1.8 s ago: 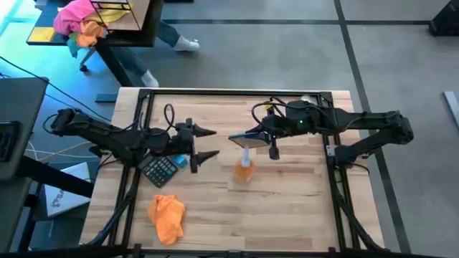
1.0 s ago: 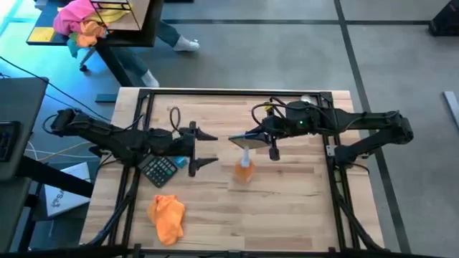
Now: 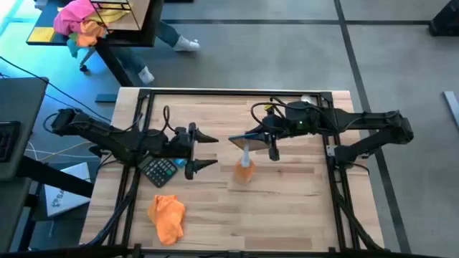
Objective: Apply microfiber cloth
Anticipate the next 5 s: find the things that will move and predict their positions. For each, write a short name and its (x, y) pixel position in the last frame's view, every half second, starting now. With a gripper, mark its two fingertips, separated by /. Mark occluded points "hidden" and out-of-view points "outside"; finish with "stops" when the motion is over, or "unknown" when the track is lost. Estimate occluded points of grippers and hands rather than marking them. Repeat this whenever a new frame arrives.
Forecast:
teal smartphone: (250, 141) (250, 141) (251, 142) (258, 143) (264, 144) (266, 146) (267, 153) (267, 159) (264, 153) (263, 152) (268, 151)
left gripper: (219, 140)/(218, 161) (218, 133)/(220, 152) (217, 128)/(221, 146) (217, 128)/(221, 146) (217, 128)/(221, 146) (217, 128)/(221, 146) (217, 127)/(221, 144) (217, 126)/(221, 142) (217, 123)/(223, 140) (221, 128)/(227, 144) (230, 142)/(232, 154)
right gripper: (245, 133)/(246, 138) (245, 133)/(246, 138) (246, 135)/(247, 140) (253, 136)/(254, 140) (259, 135)/(260, 140) (261, 136)/(262, 141) (262, 144)/(263, 149) (262, 150)/(262, 154) (259, 145)/(259, 150) (258, 145)/(259, 149) (262, 146)/(263, 150)

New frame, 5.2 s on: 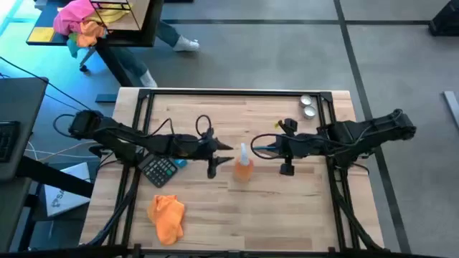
teal smartphone: (270, 151) (268, 147) (266, 143) (261, 139) (248, 134) (238, 130) (234, 128) (234, 132) (238, 131) (244, 131) (256, 128)
left gripper: (234, 148)/(235, 158) (239, 147)/(240, 160) (244, 146)/(246, 163) (248, 145)/(250, 165) (246, 146)/(248, 165) (243, 147)/(247, 166) (239, 147)/(245, 165) (239, 144)/(246, 162) (241, 143)/(248, 161) (245, 144)/(252, 163) (255, 149)/(254, 168)
right gripper: (265, 146)/(266, 150) (263, 141)/(264, 146) (260, 136)/(261, 141) (256, 132)/(256, 137) (242, 129)/(243, 133) (230, 123)/(233, 127) (227, 119)/(230, 124) (228, 124)/(231, 128) (232, 123)/(235, 127) (238, 123)/(240, 127) (250, 119)/(251, 123)

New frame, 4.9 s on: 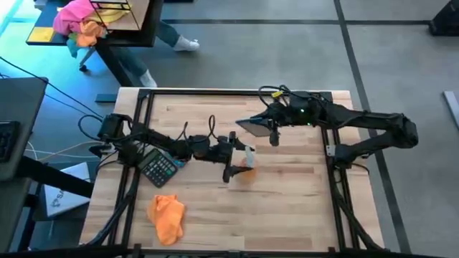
teal smartphone: (255, 127) (258, 131) (260, 135) (269, 139) (281, 157) (277, 157) (284, 154) (281, 152) (276, 143) (270, 136) (252, 119)
left gripper: (255, 150)/(254, 168) (255, 148)/(255, 167) (256, 146)/(257, 166) (252, 144)/(254, 163) (237, 133)/(242, 152) (235, 125)/(242, 143) (240, 141)/(244, 160) (246, 146)/(251, 165) (248, 144)/(252, 163) stops
right gripper: (250, 118)/(251, 123) (252, 123)/(253, 127) (254, 127)/(255, 131) (263, 133)/(264, 137) (274, 150)/(276, 154) (271, 150)/(272, 155) (278, 147)/(279, 152) (275, 144)/(276, 149) (270, 134)/(271, 138) (264, 128)/(266, 132) (249, 110)/(250, 114)

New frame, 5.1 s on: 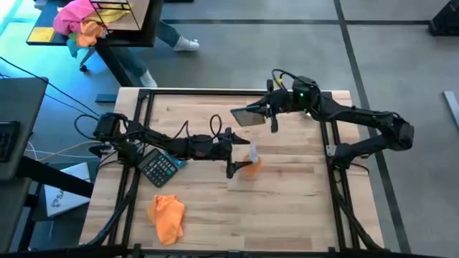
teal smartphone: (248, 116) (249, 118) (250, 119) (250, 120) (250, 120) (249, 116) (250, 114) (252, 114) (258, 129) (252, 134) (240, 132)
orange spray bottle: (251, 164) (251, 164) (251, 164) (251, 163) (251, 160) (252, 161) (248, 162) (243, 161) (234, 180) (231, 190) (230, 192)
left gripper: (251, 143)/(254, 162) (252, 143)/(256, 162) (253, 143)/(257, 162) (253, 144)/(256, 162) (253, 149)/(254, 160) (253, 151)/(253, 162) (250, 149)/(250, 162) (245, 144)/(245, 162) (239, 163)/(234, 180) (237, 173)/(228, 189) (238, 176)/(229, 191)
right gripper: (246, 106)/(247, 110) (249, 105)/(249, 110) (252, 104)/(252, 109) (252, 106)/(252, 111) (254, 106)/(254, 111) (256, 104)/(257, 109) (257, 109)/(258, 114) (257, 118)/(257, 123) (255, 140)/(256, 144) (246, 153)/(247, 153) (235, 157)/(236, 154)

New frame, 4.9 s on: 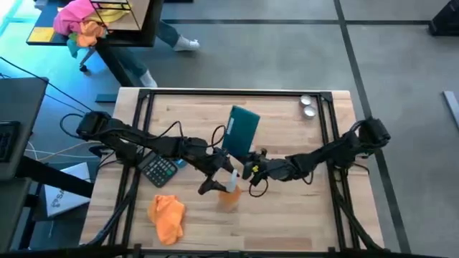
teal smartphone: (240, 132) (241, 134) (242, 136) (235, 140) (233, 139) (234, 136) (234, 138) (240, 135) (240, 136) (242, 140) (243, 144)
orange spray bottle: (230, 192) (231, 191) (232, 189) (230, 189) (231, 189) (232, 187) (234, 185) (237, 181) (238, 178) (235, 178) (232, 178)
left gripper: (239, 176)/(229, 191) (236, 178)/(229, 191) (234, 181)/(229, 191) (236, 180)/(230, 192) (232, 172)/(226, 185) (229, 157)/(226, 172) (230, 163)/(227, 180) (235, 165)/(235, 182) (237, 160)/(239, 178) (231, 159)/(235, 178) (224, 158)/(229, 179)
right gripper: (235, 156)/(236, 153) (236, 158)/(237, 155) (237, 160)/(238, 157) (232, 163)/(233, 161) (230, 162)/(230, 159) (229, 159)/(230, 157) (230, 162)/(231, 159) (235, 160)/(236, 157) (235, 160)/(236, 157) (236, 164)/(237, 161) (237, 169)/(238, 166)

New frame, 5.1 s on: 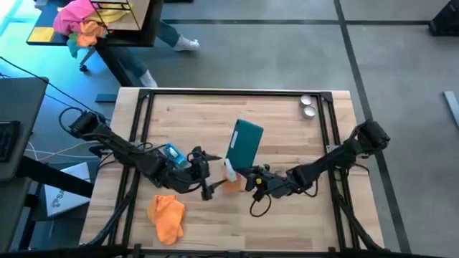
teal smartphone: (244, 145) (234, 144) (236, 142) (240, 143) (243, 146) (237, 147) (225, 151) (224, 156) (226, 154) (237, 148) (247, 145)
orange spray bottle: (231, 178) (230, 180) (230, 180) (231, 183) (232, 186) (232, 188) (232, 190) (232, 192) (231, 198) stops
left gripper: (222, 158)/(227, 179) (225, 161)/(232, 182) (220, 160)/(227, 182) (220, 164)/(228, 185) (223, 169)/(231, 190) (227, 172)/(235, 193) (230, 174)/(238, 194) (229, 177)/(237, 197) (232, 183)/(238, 193) (224, 179)/(227, 195) (212, 178)/(214, 196)
right gripper: (237, 170)/(238, 167) (231, 168)/(232, 165) (232, 166)/(233, 163) (235, 168)/(236, 165) (237, 171)/(238, 168) (235, 171)/(236, 168) (229, 173)/(229, 171) (229, 177)/(230, 174) (229, 176)/(230, 173) (232, 171)/(233, 168) (237, 168)/(239, 166)

